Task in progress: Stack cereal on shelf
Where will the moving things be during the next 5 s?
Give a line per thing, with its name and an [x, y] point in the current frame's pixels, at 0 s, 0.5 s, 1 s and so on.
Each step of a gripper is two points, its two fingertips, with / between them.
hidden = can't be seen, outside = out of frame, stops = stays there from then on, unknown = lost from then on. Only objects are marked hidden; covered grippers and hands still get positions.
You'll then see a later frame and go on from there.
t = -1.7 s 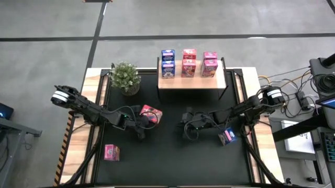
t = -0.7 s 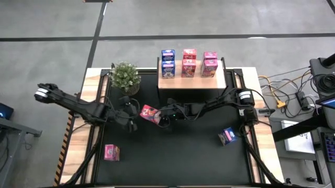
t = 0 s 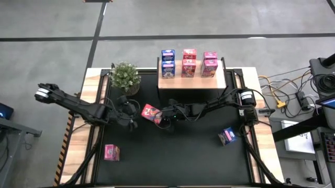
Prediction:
left gripper: [140, 110]/[140, 113] [143, 112]/[144, 115] [147, 114]/[148, 117] [149, 115]/[150, 118] [145, 111]/[145, 113] [140, 107]/[140, 109] [143, 109]/[143, 112] [150, 111]/[146, 122] [153, 112]/[146, 122] [155, 112]/[147, 122] [157, 112]/[147, 121]
right gripper: [157, 114]/[158, 118] [158, 115]/[158, 119] [159, 116]/[159, 119] [160, 116]/[160, 119] [162, 114]/[162, 116] [164, 111]/[164, 113] [170, 113]/[170, 115] [176, 113]/[176, 115] [179, 112]/[179, 113] [182, 110]/[182, 111] [184, 109]/[184, 110]

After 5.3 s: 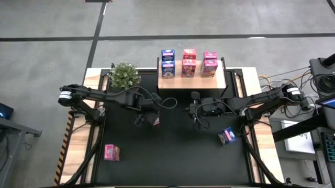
red cereal box: [153, 116] [154, 116] [155, 116] [155, 116] [155, 116] [155, 116] [155, 116] [155, 116] [155, 116] [155, 116] [166, 106]
left gripper: [158, 113]/[148, 121] [159, 113]/[148, 121] [159, 114]/[149, 121] [159, 115]/[149, 121] [160, 116]/[150, 121] [160, 116]/[151, 120] [159, 116]/[152, 120] [159, 116]/[152, 119] [159, 116]/[152, 119] [159, 116]/[152, 119] [168, 103]/[163, 108]
right gripper: [184, 109]/[184, 111] [184, 109]/[184, 111] [184, 109]/[184, 111] [184, 109]/[184, 111] [184, 109]/[184, 111] [184, 109]/[184, 111] [184, 109]/[184, 111] [184, 110]/[184, 111] [184, 110]/[184, 112] [184, 110]/[184, 112] [187, 116]/[187, 117]

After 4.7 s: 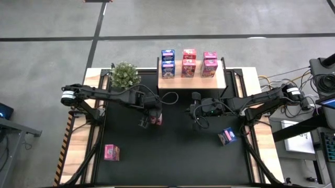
red cereal box: [155, 116] [174, 99] [185, 83] [187, 77] [189, 78] [192, 78] stops
left gripper: [159, 115]/[152, 119] [175, 95]/[170, 101] [186, 78]/[182, 85] [188, 74]/[183, 81] [189, 74]/[184, 82] [189, 72]/[183, 85] [184, 77]/[181, 92] [176, 93]/[177, 105] [180, 94]/[182, 104] [184, 94]/[186, 99] [187, 91]/[188, 92]
right gripper: [184, 110]/[184, 112] [189, 119]/[189, 121] [194, 124]/[194, 126] [195, 125]/[195, 126] [195, 125]/[195, 126] [195, 124]/[195, 126] [197, 115]/[197, 117] [193, 105]/[193, 107] [198, 85]/[199, 87] [199, 77]/[200, 78] [198, 77]/[199, 78]

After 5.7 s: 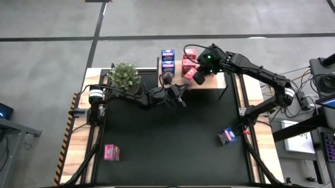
left gripper: [188, 84]/[189, 85] [185, 81]/[186, 82] [183, 81]/[185, 82] [183, 80]/[184, 81] [182, 80]/[183, 81] [181, 79]/[182, 80] [180, 81]/[181, 82] [179, 90]/[180, 91] [176, 95]/[177, 96] stops
right gripper: [197, 77]/[198, 79] [197, 78]/[198, 79] [196, 78]/[197, 80] [196, 79]/[197, 81] [196, 79]/[197, 81] [196, 80]/[197, 81] [198, 81]/[199, 82] [201, 100]/[205, 102] [210, 122]/[218, 128] [218, 133]/[228, 142] [220, 134]/[227, 144]

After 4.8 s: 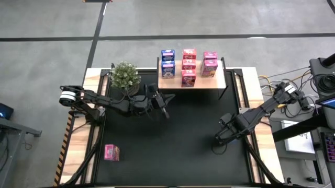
blue cereal box: hidden hidden hidden [193, 120] [170, 93] [168, 85] [168, 81] [168, 79] [170, 79] [172, 78] [174, 79]
left gripper: [174, 95]/[175, 96] [172, 95]/[173, 97] [165, 95]/[166, 97] [155, 94]/[157, 96] [149, 93]/[150, 94] [151, 96]/[152, 97] [162, 96]/[163, 98] [165, 93]/[166, 95] stops
right gripper: [219, 134]/[228, 144] [220, 134]/[227, 143] [210, 127]/[216, 136] [192, 115]/[198, 125] [172, 88]/[177, 97] [169, 81]/[174, 88] [168, 77]/[173, 85] [168, 77]/[174, 84] [169, 76]/[175, 83] [171, 77]/[178, 83] [176, 77]/[182, 83]

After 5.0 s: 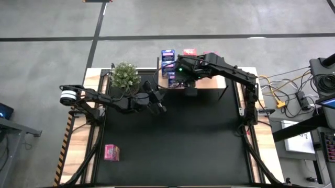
blue cereal box: [174, 79] [175, 79] [173, 78] [171, 78] [170, 78] [170, 78] stops
left gripper: [166, 92]/[167, 93] [165, 92]/[166, 93] [165, 91]/[166, 93] [165, 91]/[166, 93] [165, 91]/[166, 93] [162, 89]/[163, 91] [162, 89]/[163, 91] [162, 89]/[163, 91] [162, 90]/[163, 91] [164, 96]/[165, 97] [143, 110]/[143, 112]
right gripper: [176, 77]/[182, 83] [177, 79]/[180, 83] [177, 80]/[179, 82] [175, 79]/[177, 81] [175, 79]/[177, 81] [176, 80]/[178, 83] [175, 80]/[177, 82] [174, 79]/[176, 81] [175, 80]/[176, 82] [181, 83]/[182, 85] [191, 110]/[192, 112]

